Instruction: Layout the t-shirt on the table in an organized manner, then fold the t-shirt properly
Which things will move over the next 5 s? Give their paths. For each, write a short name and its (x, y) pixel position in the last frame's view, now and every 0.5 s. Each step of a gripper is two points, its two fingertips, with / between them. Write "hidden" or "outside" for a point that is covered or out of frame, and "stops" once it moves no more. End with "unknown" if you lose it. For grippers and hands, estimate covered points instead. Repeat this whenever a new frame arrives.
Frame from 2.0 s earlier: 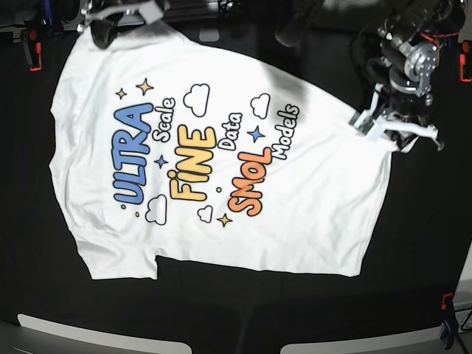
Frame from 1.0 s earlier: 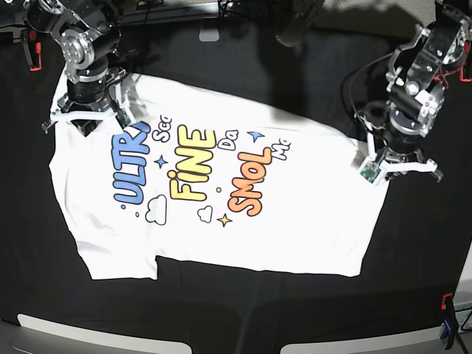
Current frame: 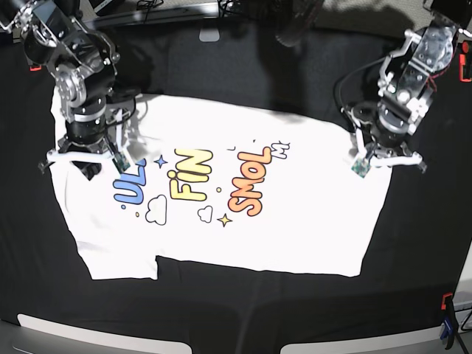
white printed t-shirt: (211, 183) (211, 187) (211, 188) (211, 188) (211, 188) (211, 188) (211, 188) (211, 188) (210, 190) (211, 192) (214, 195)
robot's left gripper: (377, 169)/(376, 168) (381, 175)/(381, 174) (374, 185)/(374, 185) (381, 195)/(371, 187) (379, 201)/(370, 191) (422, 230)/(414, 221) (359, 183)/(349, 174) (350, 175)/(340, 168) (367, 208)/(357, 201) (403, 212)/(394, 204) (417, 232)/(407, 225)
robot's right gripper: (92, 177)/(91, 178) (72, 173)/(72, 173) (71, 172)/(71, 172) (83, 170)/(66, 183) (82, 171)/(65, 183) (85, 168)/(67, 180) (84, 168)/(67, 180) (84, 168)/(67, 180) (84, 168)/(67, 180) (79, 163)/(61, 174) (79, 163)/(62, 175)

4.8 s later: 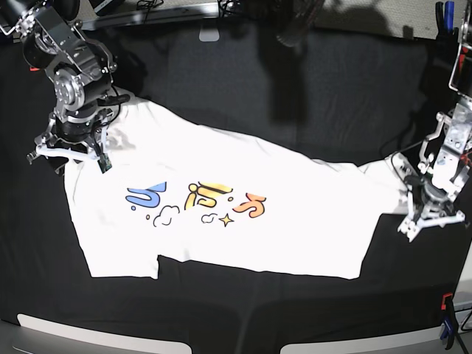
white printed t-shirt: (214, 195) (214, 195) (212, 190) (205, 181) (199, 177) stops
robot's left gripper: (437, 218)/(429, 211) (382, 243)/(370, 236) (363, 203)/(352, 196) (364, 198)/(354, 190) (368, 184)/(360, 174) (342, 108)/(335, 95) (349, 121)/(341, 109) (343, 113)/(342, 113) (345, 113)/(344, 112) (350, 115)/(350, 114) (351, 114)/(350, 114)
robot's right gripper: (79, 163)/(62, 174) (126, 140)/(108, 154) (126, 109)/(106, 120) (73, 98)/(54, 107) (48, 115)/(29, 123) (75, 133)/(54, 144) (75, 131)/(53, 142) (91, 74)/(74, 90) (84, 80)/(70, 96) (82, 93)/(70, 109) (75, 99)/(65, 116)

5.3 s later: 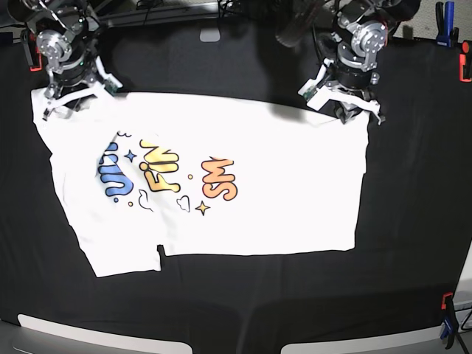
white printed t-shirt: (198, 176) (210, 163) (222, 151) (235, 138) (235, 138) (235, 138) (235, 137) (236, 133) (236, 128) stops
robot's left gripper: (351, 115)/(350, 114) (357, 115)/(357, 115) (385, 107)/(385, 106) (411, 80)/(410, 79) (410, 80)/(410, 79) (410, 80)/(410, 79) (410, 80)/(410, 79) (415, 78)/(414, 77) (411, 64)/(411, 64) (416, 72)/(410, 61) (428, 51)/(422, 40)
robot's right gripper: (83, 99)/(76, 110) (83, 92)/(83, 92) (97, 64)/(97, 65) (97, 41)/(96, 41) (112, 25)/(106, 36) (112, 35)/(103, 51) (108, 57)/(107, 58) (106, 41)/(106, 42) (106, 35)/(106, 35) (107, 28)/(100, 44) (133, 9)/(126, 24)

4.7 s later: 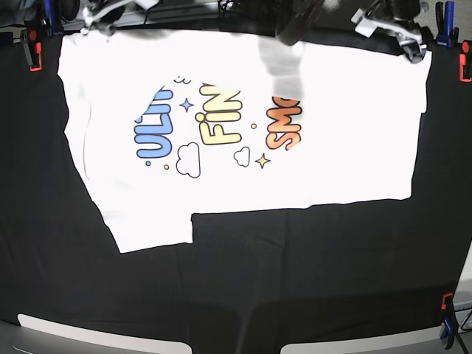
robot's left gripper: (418, 64)/(412, 53) (455, 62)/(449, 52) outside (464, 224)/(443, 221) (427, 216)/(412, 216) (419, 205)/(407, 210) (419, 200)/(407, 204) (426, 199)/(413, 203) (410, 193)/(398, 196) (399, 185)/(387, 188) (392, 188)/(391, 188)
robot's right gripper: (119, 16)/(112, 31) (130, 20)/(121, 34) (132, 88)/(119, 101) (119, 157)/(99, 166) (129, 155)/(109, 164) (126, 156)/(108, 163) (137, 168)/(125, 172) (137, 206)/(130, 207) (136, 214)/(128, 215) (136, 214)/(129, 215) (113, 229)/(100, 230)

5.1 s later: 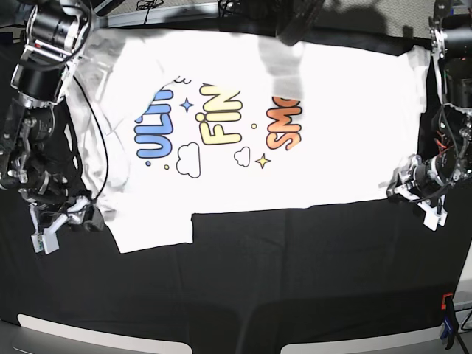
white printed t-shirt: (236, 128) (236, 128) (236, 128) (236, 128) (236, 128) (236, 129) (236, 131) (236, 131) (234, 135) (234, 141) (240, 129)
robot's left gripper: (391, 188)/(391, 189) (391, 187)/(390, 188) (391, 187)/(390, 188) (391, 187)/(390, 188) (394, 212)/(394, 212) (395, 215)/(394, 215) (394, 215)/(394, 215) (394, 215)/(394, 215) (393, 216)/(392, 216) (393, 219)/(392, 219) (406, 198)/(405, 198)
robot's right gripper: (101, 228)/(87, 229) (93, 231)/(80, 227) (103, 215)/(91, 212) (122, 209)/(122, 209) (124, 239)/(124, 239) (121, 240)/(121, 240) (130, 222)/(110, 224) (135, 220)/(132, 220) (125, 265)/(125, 265) (127, 264)/(126, 264) (136, 210)/(136, 210)

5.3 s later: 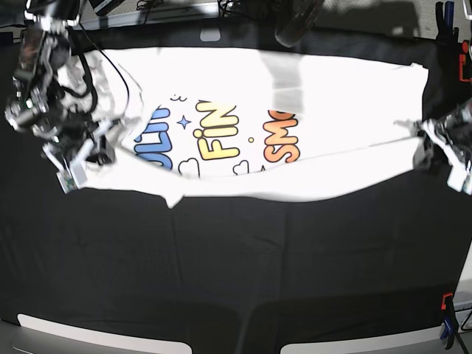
white printed t-shirt: (243, 122) (241, 115) (239, 109) (239, 108) (239, 108) (239, 108) (239, 108) (239, 108) (238, 108) (238, 108) (244, 105)
robot's left gripper: (420, 168)/(419, 167) (417, 143)/(416, 142) (408, 136)/(407, 135) (407, 126)/(406, 126) (428, 130)/(411, 122) (448, 151)/(430, 146) (461, 147)/(447, 149) (436, 113)/(429, 117) (407, 97)/(402, 101) (401, 100)/(395, 104) (433, 129)/(433, 129)
robot's right gripper: (114, 166)/(114, 166) (89, 139)/(89, 139) (95, 128)/(94, 128) (77, 127)/(77, 127) (92, 112)/(74, 117) (86, 113)/(68, 118) (89, 115)/(72, 120) (99, 116)/(83, 122) (101, 120)/(84, 128) stops

